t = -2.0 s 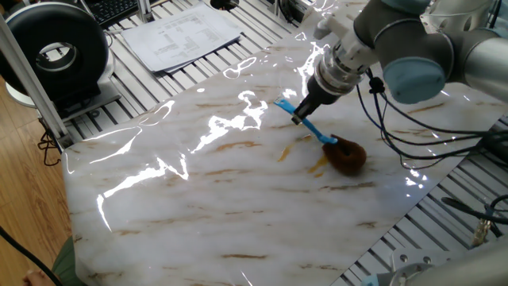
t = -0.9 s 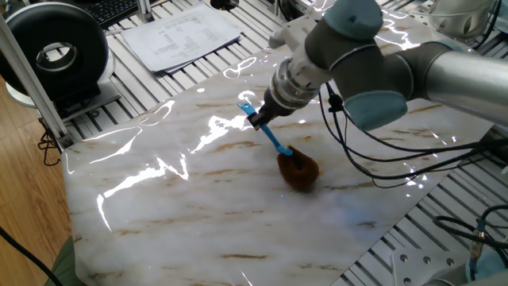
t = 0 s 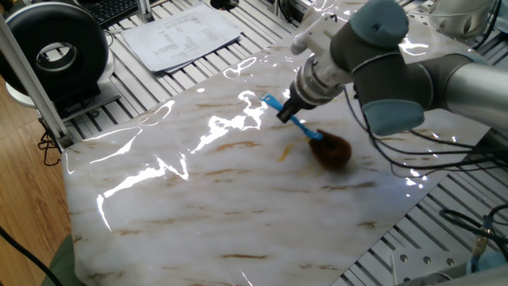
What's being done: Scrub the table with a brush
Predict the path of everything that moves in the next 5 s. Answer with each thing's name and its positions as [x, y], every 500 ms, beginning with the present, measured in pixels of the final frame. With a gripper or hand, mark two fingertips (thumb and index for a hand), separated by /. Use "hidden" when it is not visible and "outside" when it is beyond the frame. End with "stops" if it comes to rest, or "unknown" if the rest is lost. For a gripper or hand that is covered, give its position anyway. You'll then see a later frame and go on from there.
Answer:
brown scrub brush with blue handle: [315, 137] [322, 124] [315, 121] [304, 118] [299, 113] [299, 107] [299, 104] [298, 106] [298, 110] [295, 115] [294, 115]
red bowl: hidden hidden hidden [309, 202] [314, 194] [324, 181] [328, 174] [328, 175] [326, 182] [321, 178] [318, 187]
human hand: outside outside outside [294, 214]/[319, 231] [301, 203]/[328, 221] [311, 184]/[343, 204] [315, 175]/[350, 195] [315, 176]/[351, 195] [315, 186]/[349, 206] [309, 179]/[344, 198] [306, 192]/[338, 211]
gripper: [284, 114]/[284, 114] [289, 105]/[290, 105] [282, 107]/[282, 107] [268, 104]/[268, 104] [265, 96]/[266, 95] [267, 89]/[267, 89] [266, 89]/[266, 89] [266, 90]/[266, 90] [265, 93]/[265, 93] [263, 98]/[263, 97] [262, 98]/[262, 98]

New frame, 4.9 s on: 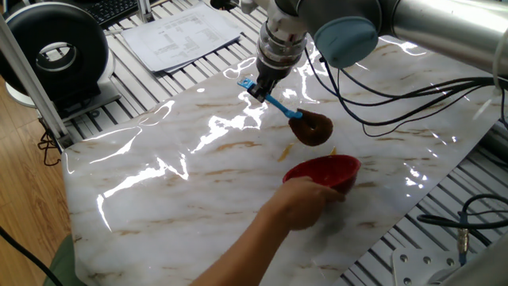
brown scrub brush with blue handle: [294, 115] [293, 117] [293, 122] [295, 134] [287, 148] [288, 152] [303, 142] [311, 132] [314, 125] [310, 129] [295, 135]
red bowl: [321, 177] [307, 232] [298, 284] hidden hidden hidden hidden hidden hidden hidden hidden
human hand: [310, 178]/[344, 198] [300, 221]/[324, 238] outside outside outside [147, 272]/[159, 276] [160, 262]/[171, 268] stops
gripper: [262, 98]/[262, 98] [261, 98]/[262, 98] [262, 100]/[262, 100] [263, 111]/[263, 111] [258, 122]/[259, 122] [258, 127]/[258, 127] [268, 121]/[268, 121] [277, 113]/[277, 113] [283, 105]/[283, 104] [278, 108]/[278, 108] [267, 114]/[267, 114]

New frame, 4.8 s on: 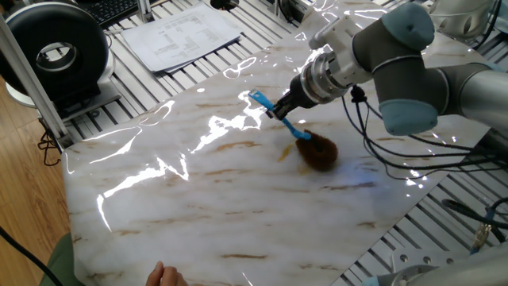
brown scrub brush with blue handle: [302, 137] [284, 133] [266, 129] [263, 125] [263, 122] [268, 128] [270, 139] [262, 144] [256, 131] [275, 119] [296, 121]
gripper: [271, 113]/[271, 113] [258, 113]/[258, 112] [237, 100]/[237, 100] [222, 93]/[222, 92] [229, 94]/[229, 94] [242, 101]/[243, 101] [242, 114]/[242, 114] [231, 113]/[231, 113] [227, 101]/[227, 101] [246, 96]/[246, 95] [266, 98]/[267, 98]

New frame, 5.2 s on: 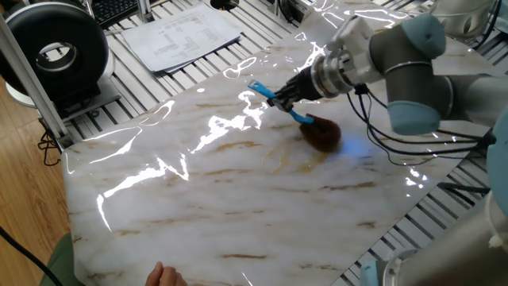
brown scrub brush with blue handle: [304, 122] [301, 129] [296, 138] [290, 142] [279, 141] [268, 141] [271, 136] [283, 127] [296, 135] [307, 150] [310, 167]
gripper: [272, 101]/[272, 101] [273, 107]/[273, 107] [270, 111]/[270, 111] [258, 112]/[259, 112] [241, 114]/[241, 114] [236, 111]/[237, 111] [241, 105]/[241, 105] [255, 108]/[256, 108] [268, 118]/[268, 117] [271, 132]/[285, 124] [281, 135]/[296, 124]

